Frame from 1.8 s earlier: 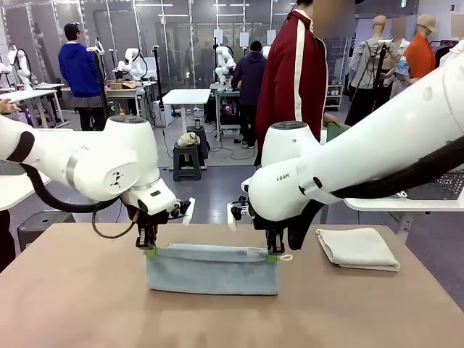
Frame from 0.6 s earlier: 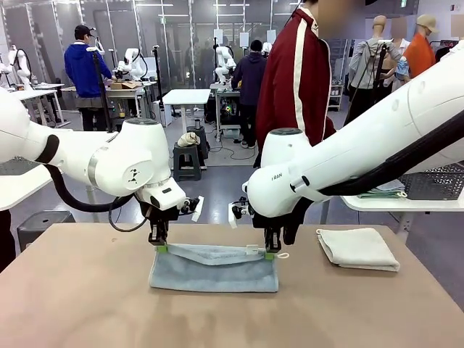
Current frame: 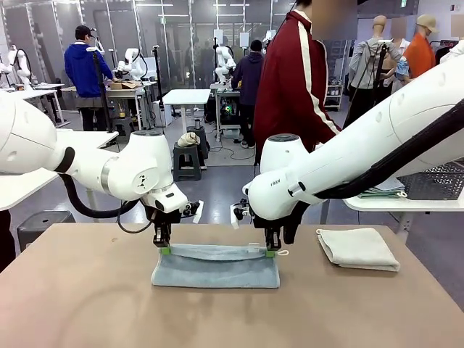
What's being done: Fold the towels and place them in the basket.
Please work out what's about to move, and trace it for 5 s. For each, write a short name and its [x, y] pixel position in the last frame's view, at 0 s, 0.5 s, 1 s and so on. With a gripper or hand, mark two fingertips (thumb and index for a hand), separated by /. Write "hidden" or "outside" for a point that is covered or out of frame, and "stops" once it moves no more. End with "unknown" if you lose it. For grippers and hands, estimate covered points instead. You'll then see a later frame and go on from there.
hand on the left: outside outside outside outside outside outside [397, 177]/[392, 184] [394, 185]/[390, 193] outside [288, 187]/[283, 196] outside
robot's left gripper: [167, 254]/[167, 254] [166, 258]/[167, 255] [164, 256]/[169, 242] [154, 233]/[158, 217] [131, 229]/[137, 209] [108, 232]/[113, 210] [96, 229]/[101, 207] [82, 220]/[90, 203] [101, 219]/[111, 203] stops
robot's right gripper: [269, 254]/[270, 255] [268, 251]/[269, 258] [266, 239]/[269, 257] [267, 219]/[268, 238] [278, 215]/[257, 225] [288, 244]/[258, 240] [297, 232]/[270, 219] [296, 233]/[270, 219] [296, 233]/[270, 219] [298, 234]/[270, 222] [289, 245]/[260, 237]

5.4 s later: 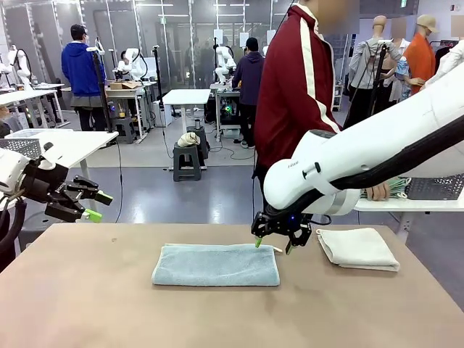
light blue towel: [216, 265] [216, 265] [216, 265] [216, 265] [216, 265] [217, 265] [223, 265] [230, 265] [225, 264] [214, 262] [203, 263]
dark perforated basket: [431, 176] [431, 176] hidden [372, 147] [369, 148] [368, 148] [368, 148] [368, 148] [368, 148] [368, 148] hidden
green towel: [379, 179] [379, 179] hidden hidden hidden hidden [372, 128] hidden hidden hidden hidden
hand on the left: [389, 189]/[386, 199] [389, 191]/[384, 201] [389, 193]/[384, 202] outside outside outside [392, 114]/[390, 125] [390, 114]/[389, 125] outside outside outside
hand on the right: outside outside [365, 136]/[372, 138] [354, 133]/[360, 134] [343, 130]/[348, 131] [346, 131]/[353, 131] [339, 135]/[354, 130] [336, 136]/[353, 130] outside outside outside
robot's right gripper: [285, 253]/[258, 245] [288, 259]/[260, 253] [285, 263]/[258, 258] [278, 268]/[260, 265] [274, 267]/[262, 265] [269, 266]/[267, 266] [273, 265]/[272, 264] [282, 253]/[280, 253] [270, 240]/[269, 240] [228, 234]/[226, 234] [188, 239]/[186, 239]

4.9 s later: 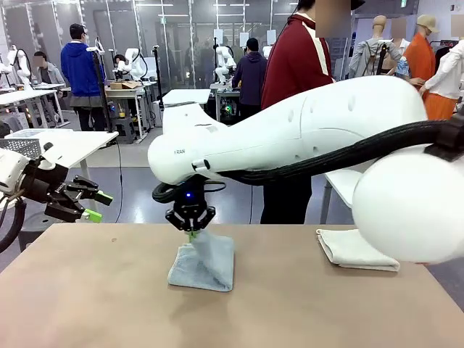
hand on the left: outside outside [314, 194]/[308, 204] [311, 196]/[305, 204] [305, 195]/[299, 203] [312, 193]/[306, 200] [322, 193]/[315, 201] [306, 210]/[298, 217] outside outside outside
robot's right gripper: [192, 239]/[191, 239] [186, 243]/[184, 243] [191, 247]/[172, 245] [194, 241]/[168, 239] [226, 225]/[197, 221] [247, 226]/[217, 220] [243, 224]/[213, 218] [243, 224]/[213, 219] [241, 229]/[212, 223] [247, 254]/[219, 246] [248, 262]/[221, 255]

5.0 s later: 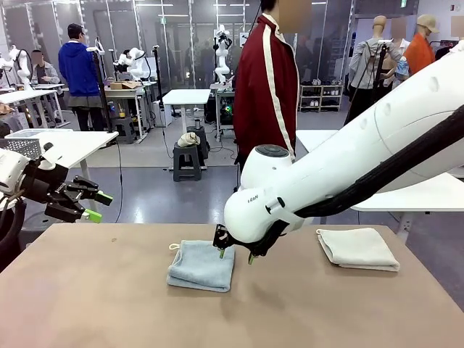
light blue towel: [202, 265] [202, 265] [202, 265] [202, 265] [203, 265] [211, 263] [250, 253] [288, 244] [317, 235] [329, 224] [329, 223]
hand on the left: outside outside outside outside outside outside outside outside [285, 179]/[280, 185] [276, 186]/[270, 192] [260, 196]/[254, 202]
robot's right gripper: [248, 262]/[221, 255] [245, 262]/[219, 255] [240, 267]/[218, 260] [231, 267]/[221, 264] [228, 267]/[223, 265] [228, 264]/[227, 264] [260, 242]/[258, 241] [299, 222]/[298, 222] [325, 211]/[324, 211] [335, 196]/[333, 196] [334, 196]/[333, 196]

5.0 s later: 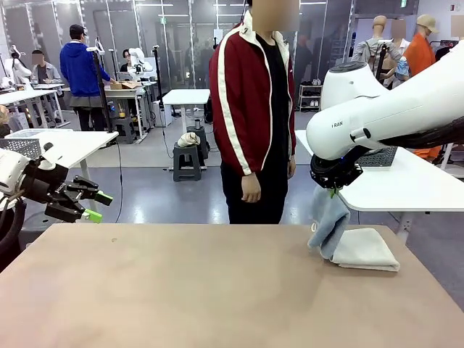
light blue towel: [329, 223] [331, 224] [344, 231] [358, 235] [361, 239] [362, 243] stops
hand on the left: [260, 196]/[254, 202] [241, 199]/[238, 205] [254, 188]/[250, 193] [245, 178]/[241, 183] [235, 183]/[231, 188] [199, 189]/[196, 194] [203, 191]/[199, 196] [210, 194]/[207, 200] [234, 202]/[230, 209] [231, 206]/[226, 213] [218, 217]/[212, 225]
hand on the right: [289, 174]/[289, 179] [293, 178]/[294, 183] [304, 179]/[305, 184] [296, 183]/[298, 188] [299, 183]/[301, 188] [266, 184]/[269, 190] [272, 185]/[275, 191] [283, 197]/[286, 202] [302, 206]/[305, 211] [319, 204]/[320, 211] [381, 225]/[392, 237]
robot's right gripper: [334, 196]/[333, 196] [339, 199]/[337, 200] [357, 212]/[355, 212] [380, 228]/[379, 228] [390, 236]/[378, 235] [401, 222]/[379, 221] [458, 162]/[428, 160] outside/[441, 120] stops

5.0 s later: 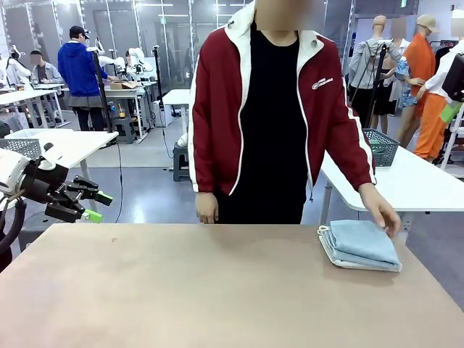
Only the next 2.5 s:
light blue towel: [362, 243] [347, 233] [348, 179] [358, 138] [373, 131] [373, 141]
cream towel: [360, 249] [342, 241] [345, 185] [357, 144] [372, 131] hidden
hand on the left: [218, 217]/[212, 225] [208, 225]/[203, 232] [296, 185]/[291, 197] [360, 149]/[357, 161] [373, 135]/[372, 144] [365, 140]/[365, 150]
hand on the right: [381, 225]/[392, 237] [348, 215]/[362, 217] [333, 167]/[349, 167] [338, 132]/[352, 130] [359, 127]/[367, 126] [358, 134]/[366, 136]

